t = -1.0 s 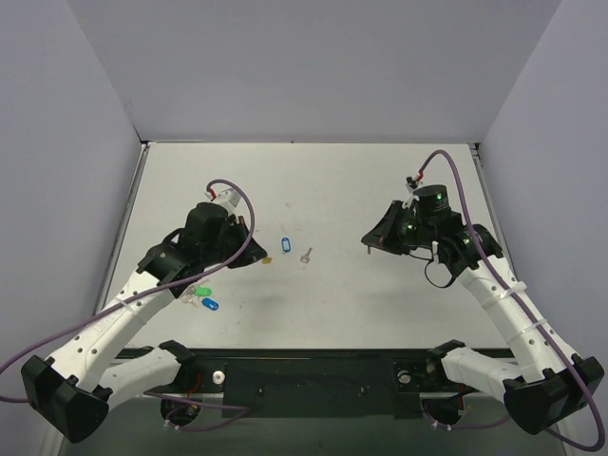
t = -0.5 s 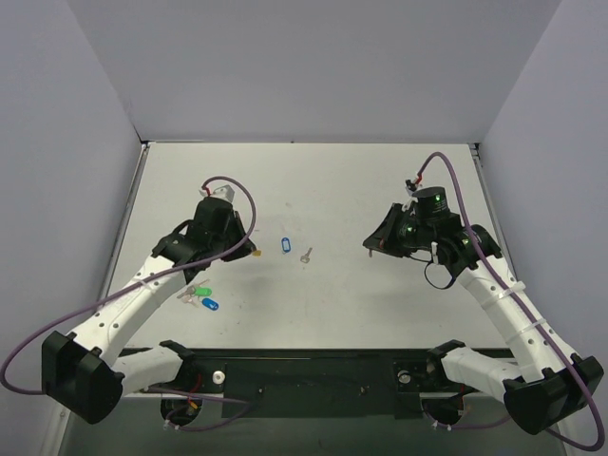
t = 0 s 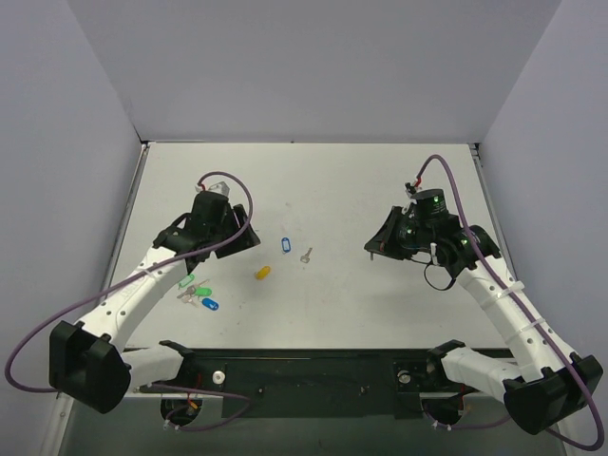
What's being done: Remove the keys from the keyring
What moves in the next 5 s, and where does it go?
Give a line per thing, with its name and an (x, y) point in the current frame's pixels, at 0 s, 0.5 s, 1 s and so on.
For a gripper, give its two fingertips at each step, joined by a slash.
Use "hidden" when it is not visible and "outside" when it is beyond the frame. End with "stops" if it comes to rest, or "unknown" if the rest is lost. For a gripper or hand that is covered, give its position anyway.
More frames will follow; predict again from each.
silver key: (371, 255) (364, 259) (335, 261) (312, 257) (301, 254) (300, 261) (294, 276) (294, 277) (294, 277) hidden (294, 277)
robot's left gripper: (239, 247)/(257, 240) (220, 250)/(240, 245) (200, 263)/(220, 258) (187, 268)/(208, 262) (186, 266)/(206, 261) (187, 266)/(207, 261) (186, 266)/(207, 261) (188, 265)/(208, 260) (211, 262)/(229, 261) (273, 278)/(288, 279) (302, 276)/(314, 274)
robot's right gripper: (366, 246)/(368, 247) (363, 253)/(365, 254) (328, 258)/(330, 258) (306, 258)/(308, 259) (290, 253)/(301, 255) (279, 250)/(311, 252) (275, 247)/(306, 245) (299, 238)/(332, 236) (336, 230)/(369, 231) (364, 247)/(398, 250) (379, 253)/(413, 258)

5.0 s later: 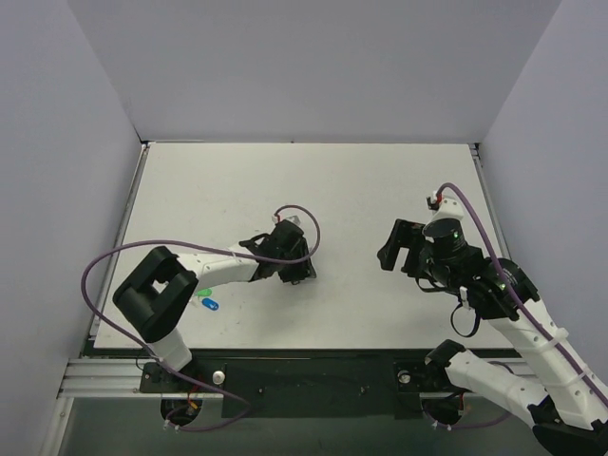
silver key: (294, 277) (283, 278) (282, 279) (282, 279) (271, 281) (242, 287) (232, 292) stops
blue key tag with white label: hidden (286, 245) (286, 245) hidden hidden (286, 245) (286, 245) (283, 246) (249, 261) (233, 274) (219, 287)
robot's left gripper: (303, 277)/(314, 274) (269, 271)/(277, 267) (237, 276)/(245, 272) (286, 274)/(295, 273) (284, 276)/(293, 275) (231, 283)/(239, 280) (253, 248)/(262, 247) (287, 243)/(295, 243) (250, 260)/(258, 258) (216, 270)/(227, 267) (196, 255)/(212, 253)
robot's right gripper: (380, 254)/(414, 258) (382, 257)/(416, 262) (380, 257)/(415, 262) (381, 257)/(416, 262) (382, 257)/(416, 262) (382, 257)/(416, 262) (381, 257)/(415, 262) (384, 258)/(418, 264) (385, 259)/(419, 265) (378, 256)/(412, 262) (373, 242)/(406, 251)

